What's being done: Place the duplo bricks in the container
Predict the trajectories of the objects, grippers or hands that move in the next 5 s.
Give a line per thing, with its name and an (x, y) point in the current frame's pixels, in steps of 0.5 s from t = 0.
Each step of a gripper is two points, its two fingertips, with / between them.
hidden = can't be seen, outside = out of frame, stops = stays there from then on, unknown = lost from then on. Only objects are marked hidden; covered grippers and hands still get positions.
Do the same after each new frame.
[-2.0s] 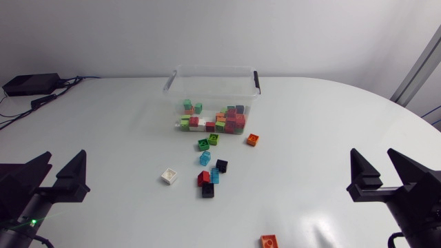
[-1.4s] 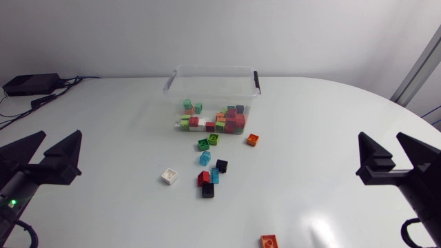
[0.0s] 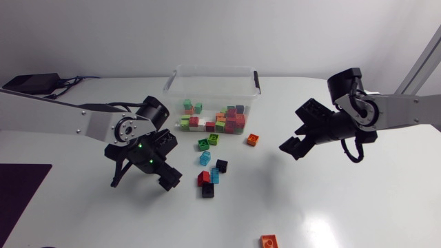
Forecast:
white brick: hidden hidden hidden (175, 80) (184, 79) (191, 91) (196, 118) stops
orange brick: (253, 140) (253, 140) (253, 140) (257, 110) (246, 70) (234, 103) (229, 120) stops
robot's left gripper: (158, 172)/(175, 188) (168, 180)/(175, 186) (169, 161)/(175, 167) (170, 96)/(178, 100) (181, 80)/(189, 83) (181, 69)/(197, 72) (172, 90)/(189, 107) (181, 164)/(186, 191) (195, 174)/(198, 197) (202, 177)/(204, 194) (207, 180)/(208, 189)
robot's right gripper: (277, 152)/(294, 137) (251, 150)/(262, 135) (248, 147)/(252, 141) (257, 118)/(262, 112) (240, 72)/(246, 67) (226, 88)/(241, 76) (253, 129)/(267, 104) (276, 225)/(275, 184) (280, 246)/(276, 204) outside/(266, 223) outside/(273, 242)

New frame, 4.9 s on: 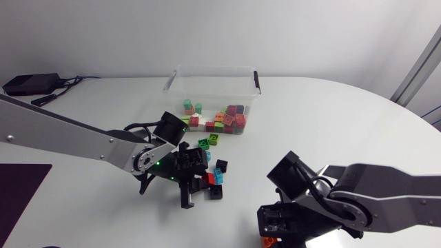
white brick: (196, 118) (196, 118) (196, 118) (196, 118) (196, 118) (204, 118) stops
orange brick: (269, 241) (263, 207) (243, 130) (229, 80) (234, 87) (237, 102) (237, 105) (237, 105) (237, 105) (237, 105) hidden
red brick: (208, 178) (196, 145) (190, 93) (185, 63) (187, 59) (191, 104) (192, 113) stops
translucent blue brick: (205, 158) (205, 158) (205, 158) (205, 158) (205, 158) (205, 158) (205, 158) (205, 158) (204, 158) (203, 158) (189, 119)
black brick: (222, 166) (222, 166) (222, 166) (222, 166) (222, 166) (222, 166) (222, 166) (222, 166) (222, 165) (221, 165) (222, 146)
robot's left gripper: (207, 180)/(208, 189) (195, 147)/(197, 157) (188, 84)/(193, 91) (185, 66)/(191, 70) (184, 61)/(196, 67) (153, 47)/(177, 60) (172, 115)/(191, 131) (190, 150)/(204, 165) (202, 156)/(212, 167) (202, 160)/(205, 163) (185, 128)/(189, 132)
robot's right gripper: outside/(269, 238) (263, 220)/(262, 207) (237, 124)/(242, 115) (226, 85)/(232, 80) (224, 84)/(237, 75) (233, 78)/(253, 63) (241, 141)/(257, 120) (234, 168)/(246, 146) (226, 172)/(236, 152) (221, 174)/(229, 157) (220, 166)/(223, 160)

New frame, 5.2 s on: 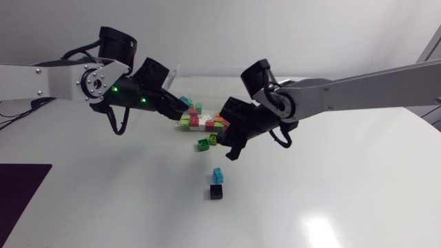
translucent blue brick: (184, 103) (185, 65) (190, 99) (195, 114) stops
black brick: (222, 138) (229, 82) (229, 82) (226, 109) (225, 114) stops
black brick: (216, 192) (216, 192) (216, 192) (216, 192) (216, 192) (216, 192) (216, 192) (217, 189) (218, 184) (223, 130) (227, 84)
dark green brick: (203, 145) (203, 145) (203, 145) (203, 145) (203, 145) (204, 145) (204, 145) (201, 143) (196, 139) (193, 101) (196, 67)
robot's left gripper: (184, 107)/(188, 110) (186, 65)/(191, 67) (184, 62)/(194, 65) (165, 68)/(182, 79) (176, 126)/(184, 144) (194, 148)/(200, 165) (202, 140)/(207, 157) (206, 139)/(211, 156) (207, 150)/(209, 157) (195, 101)/(197, 108) (198, 59)/(204, 63)
robot's right gripper: (221, 147)/(224, 141) (228, 89)/(232, 84) (225, 77)/(231, 72) (230, 95)/(246, 78) (227, 172)/(236, 145) (224, 203)/(228, 173) (223, 219)/(225, 190) (219, 212)/(220, 188) (220, 208)/(221, 198) (222, 138)/(225, 129) (226, 93)/(232, 87)

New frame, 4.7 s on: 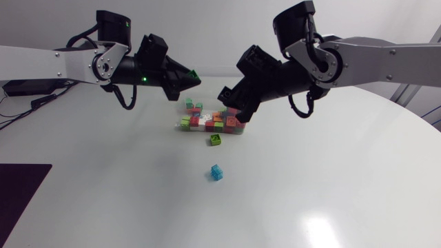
translucent blue brick: (216, 172) (216, 172) (216, 172) (216, 172) (216, 172) (216, 172) (216, 172) (214, 177) (219, 162) (230, 102) (233, 67)
black brick: (225, 95) (229, 76) (235, 103) hidden hidden hidden hidden hidden (238, 115) stops
dark green brick: (192, 76) (198, 61) (205, 96) (209, 110) stops
lime green brick: (215, 140) (215, 140) (215, 140) (215, 140) (215, 140) (215, 140) (215, 140) (215, 140) (213, 142) (203, 95) (195, 63)
robot's left gripper: (197, 78)/(201, 84) (200, 62)/(206, 66) (188, 58)/(202, 66) (170, 80)/(184, 97) (193, 132)/(201, 149) (208, 134)/(215, 151) (212, 133)/(219, 150) (214, 137)/(218, 148) (216, 144)/(219, 151) (206, 102)/(210, 111) (192, 57)/(198, 62)
robot's right gripper: (223, 108)/(228, 100) (226, 87)/(232, 82) (221, 84)/(238, 71) (221, 135)/(234, 108) (224, 195)/(225, 163) (222, 200)/(217, 171) (221, 190)/(215, 165) (219, 185)/(217, 176) (224, 172)/(222, 162) (235, 119)/(237, 109) (231, 64)/(237, 57)

